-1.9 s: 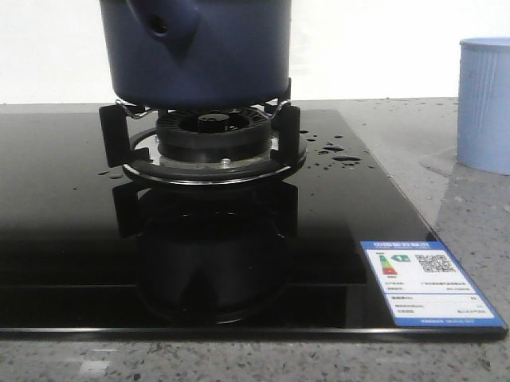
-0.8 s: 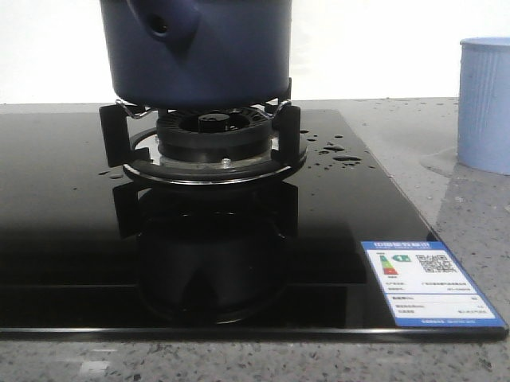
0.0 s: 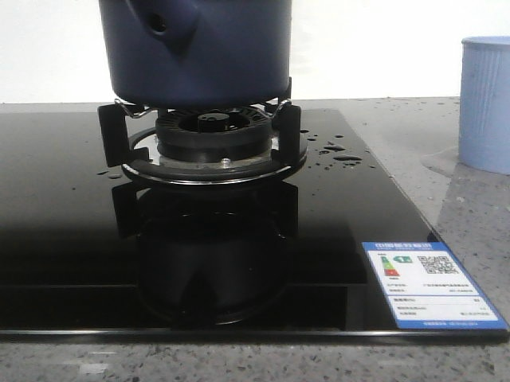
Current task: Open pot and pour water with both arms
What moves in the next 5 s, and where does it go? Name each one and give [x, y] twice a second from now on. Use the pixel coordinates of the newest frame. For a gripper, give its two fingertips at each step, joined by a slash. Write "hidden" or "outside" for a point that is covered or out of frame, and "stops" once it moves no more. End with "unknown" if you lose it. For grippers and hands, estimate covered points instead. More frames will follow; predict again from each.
dark blue pot: [198, 52] [198, 52] [198, 52] [198, 52] [198, 52] [199, 52] [200, 52] [206, 52] [210, 53] stops

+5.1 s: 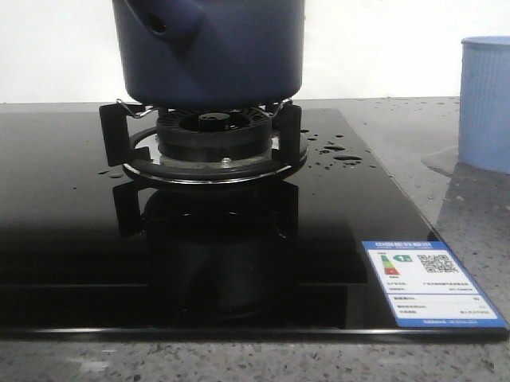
right gripper: outside outside outside outside [469, 93]/[507, 92] [458, 98]/[502, 95] [448, 101]/[495, 97] [445, 101]/[489, 97] outside outside outside

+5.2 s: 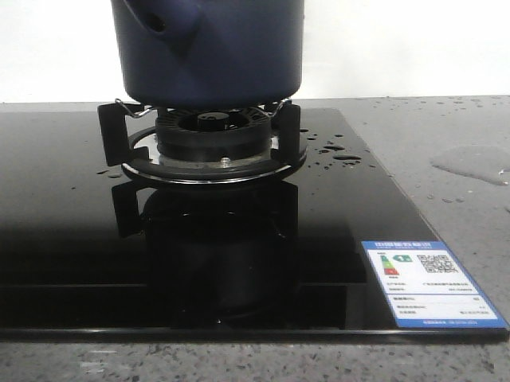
light blue ribbed cup: hidden hidden hidden hidden hidden [499, 44] [493, 105] stops
right gripper: outside outside outside outside outside outside [460, 104]/[501, 99] [464, 82]/[504, 80] outside outside outside

